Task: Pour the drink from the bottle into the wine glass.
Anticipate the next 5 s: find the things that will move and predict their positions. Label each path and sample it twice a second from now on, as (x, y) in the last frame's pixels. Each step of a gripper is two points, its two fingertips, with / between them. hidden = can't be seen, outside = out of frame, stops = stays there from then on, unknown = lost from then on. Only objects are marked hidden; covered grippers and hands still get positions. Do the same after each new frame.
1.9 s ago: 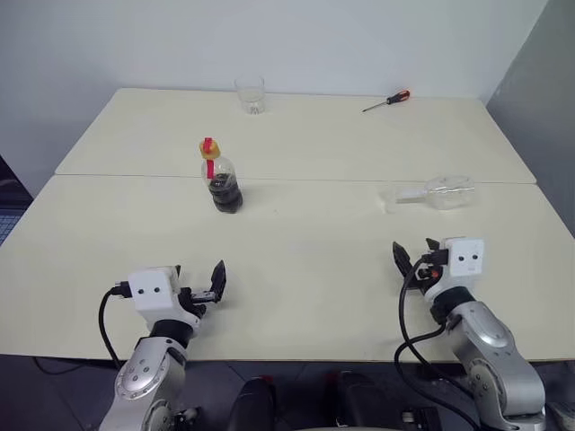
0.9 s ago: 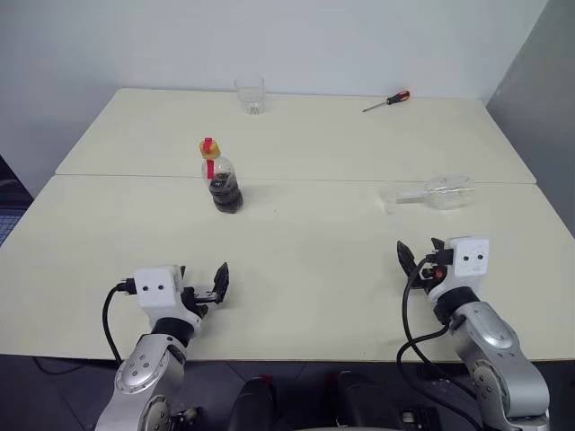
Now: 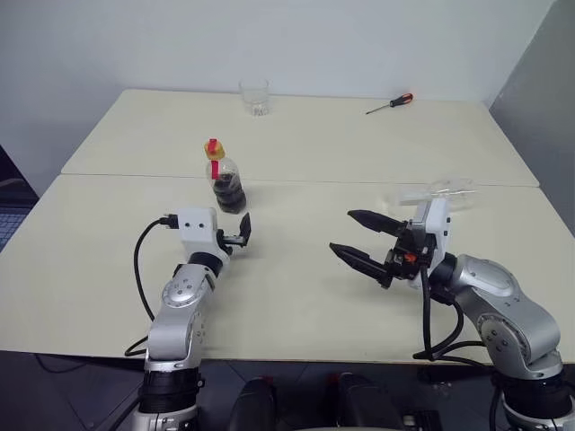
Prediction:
plastic bottle of dark drink: (222, 179) (222, 179) (222, 179) (222, 179) (222, 179) (224, 175) (225, 171) (231, 168) (250, 183) (280, 207) (291, 214)
yellow bottle cap with red tape: (211, 148) (211, 148) (211, 148) (211, 148) (211, 148) (214, 145) (216, 140) (223, 138) (244, 150) (277, 169) (290, 177)
left gripper: (209, 214)/(248, 213) (205, 200)/(243, 199) (212, 191)/(249, 190) (214, 180)/(249, 179) (216, 175)/(252, 174) (217, 172)/(252, 171) (217, 166)/(252, 166) (221, 162)/(248, 161) (243, 173)/(268, 175) (279, 191)/(302, 201) (293, 198)/(315, 211)
right gripper: (329, 243)/(348, 212) (319, 235)/(337, 203) (316, 231)/(335, 198) (310, 228)/(328, 194) (305, 221)/(324, 190) (304, 219)/(323, 189) (302, 216)/(323, 187) (302, 215)/(323, 187) (290, 203)/(311, 176) (272, 182)/(291, 157) (262, 181)/(278, 160)

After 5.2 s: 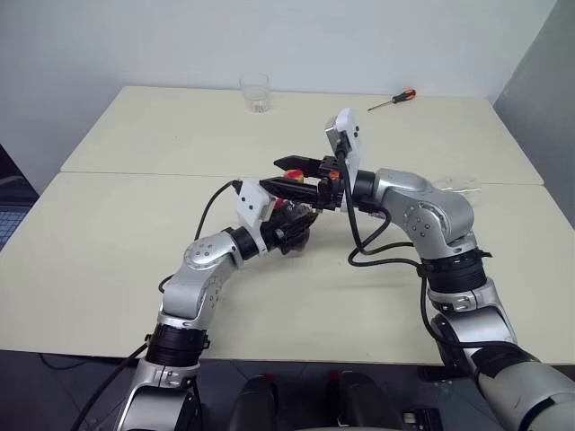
plastic bottle of dark drink: (294, 215) (296, 219) (315, 269) (307, 257) (294, 231) (284, 210) (285, 224) (286, 237) (291, 253) (291, 258) (277, 221)
yellow bottle cap with red tape: (293, 179) (296, 185) (312, 228) (302, 216) (287, 189) (275, 168) (272, 179) (269, 190) (274, 206) (276, 213) (269, 184)
left gripper: (296, 199)/(318, 213) (303, 203)/(323, 216) (333, 254)/(349, 275) (321, 241)/(338, 261) (300, 215)/(321, 233) (284, 194)/(307, 210) (292, 206)/(314, 222) (301, 217)/(320, 234) (310, 234)/(328, 253) (309, 238)/(327, 258) (276, 206)/(299, 219)
right gripper: (259, 182)/(273, 163) (269, 176)/(276, 165) (286, 245)/(274, 220) (273, 230)/(273, 203) (255, 196)/(270, 168) (242, 169)/(270, 141) (243, 183)/(257, 159) (243, 198)/(244, 178) (260, 220)/(257, 186) (275, 230)/(273, 180) (244, 188)/(271, 148)

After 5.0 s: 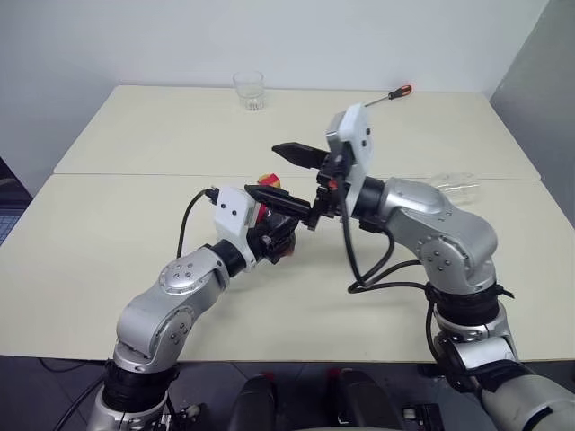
plastic bottle of dark drink: (277, 221) (278, 218) (279, 214) (280, 209) (280, 209) (282, 210) (284, 210) (283, 209) (279, 204) stops
yellow bottle cap with red tape: (269, 184) (273, 182) (275, 177) (281, 171) (281, 171) (283, 170) (285, 169) (283, 168) (278, 163) stops
left gripper: (276, 206)/(299, 219) (276, 202)/(299, 216) (277, 198)/(300, 212) (278, 194)/(301, 208) (278, 194)/(301, 208) (281, 194)/(303, 208) (283, 194)/(305, 208) (282, 193)/(305, 207) (279, 189)/(302, 202) stops
right gripper: (244, 188)/(271, 148) (243, 177)/(274, 140) (272, 185)/(299, 149) (303, 176)/(330, 145) (279, 186)/(304, 154) (271, 178)/(297, 147) (267, 171)/(293, 142) (274, 171)/(300, 143) (275, 172)/(300, 143) (281, 174)/(306, 146) (291, 179)/(315, 153)

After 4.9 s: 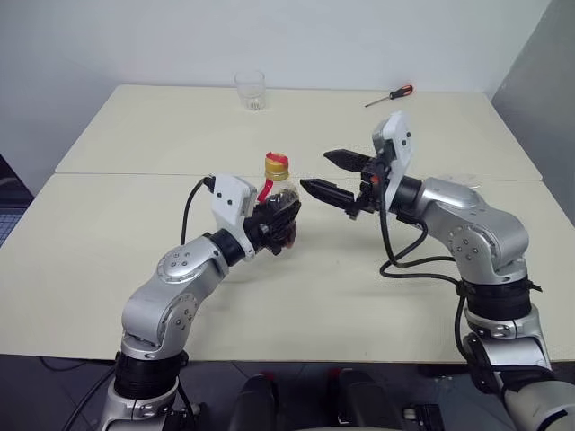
plastic bottle of dark drink: (279, 204) (280, 204) (282, 206) (280, 209) (281, 215) (281, 214) (254, 199) (223, 180) (197, 171) (188, 173) (187, 176)
yellow bottle cap with red tape: (277, 163) (279, 163) (280, 164) (323, 157) (373, 203) (404, 245) (402, 246) (401, 247) hidden hidden hidden
left gripper: (279, 188)/(301, 201) (280, 188)/(303, 201) (282, 190)/(305, 204) (279, 194)/(302, 207) (281, 199)/(304, 213) (281, 199)/(305, 211) (248, 187)/(273, 194) (212, 170)/(239, 172) (183, 161)/(209, 161) (171, 165)/(202, 165) (169, 175)/(211, 175)
right gripper: (300, 181)/(323, 154) (257, 170)/(280, 145) (259, 166)/(272, 152) (303, 162)/(314, 147) (356, 204)/(367, 194) (385, 237)/(401, 229) (363, 221)/(388, 196) (323, 212)/(352, 178) (284, 217)/(312, 187) (274, 222)/(302, 194) (282, 225)/(310, 202)

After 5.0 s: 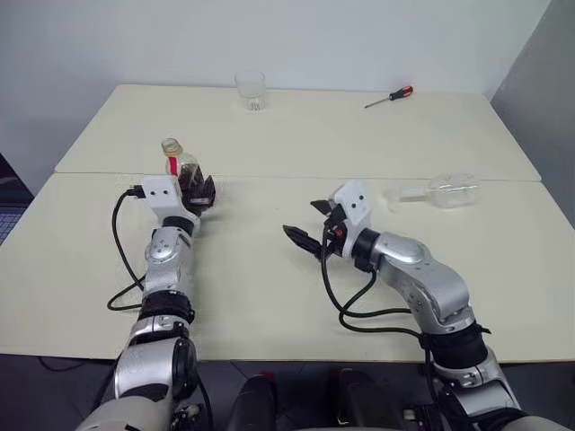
clear wine glass: (433, 194) (433, 194) (433, 194) (433, 194) (433, 194) (433, 194) (431, 189) (411, 172) (345, 173) (292, 173) (287, 179)
left gripper: (169, 175)/(211, 175) (163, 189)/(205, 189) (183, 229)/(228, 228) (250, 240)/(284, 260) (289, 243)/(318, 277) (286, 248)/(313, 281) (283, 250)/(310, 283) (273, 255)/(302, 286) (230, 268)/(266, 288) (198, 277)/(240, 288) (198, 275)/(240, 287)
right gripper: (282, 225)/(310, 202) (287, 234)/(315, 211) (314, 235)/(342, 216) (365, 215)/(373, 194) (404, 199)/(401, 179) (410, 199)/(407, 175) (409, 196)/(407, 175) (389, 187)/(388, 179) (333, 192)/(340, 188) (288, 196)/(303, 196) (286, 200)/(299, 198)

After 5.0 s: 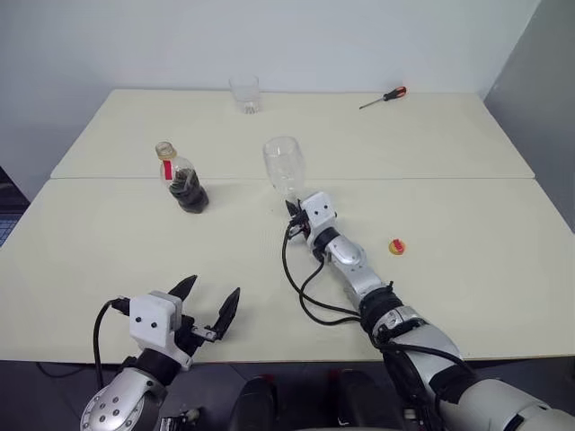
clear wine glass: (287, 179) (299, 186) stops
left gripper: (198, 275)/(240, 287) (202, 271)/(244, 284) (205, 265)/(246, 278) (198, 268)/(240, 277) (172, 266)/(213, 274) (130, 250)/(171, 259) (135, 210)/(175, 225) (141, 181)/(179, 199) (153, 171)/(189, 189) (168, 170)/(202, 188) (180, 167)/(212, 185)
right gripper: (286, 200)/(299, 198) (286, 213)/(306, 206) (283, 220)/(309, 207) (319, 232)/(344, 217) (326, 244)/(346, 220) (318, 259)/(332, 225) (308, 259)/(320, 221) (298, 252)/(313, 216) (286, 242)/(305, 209) (279, 235)/(299, 206) (274, 232)/(296, 204)

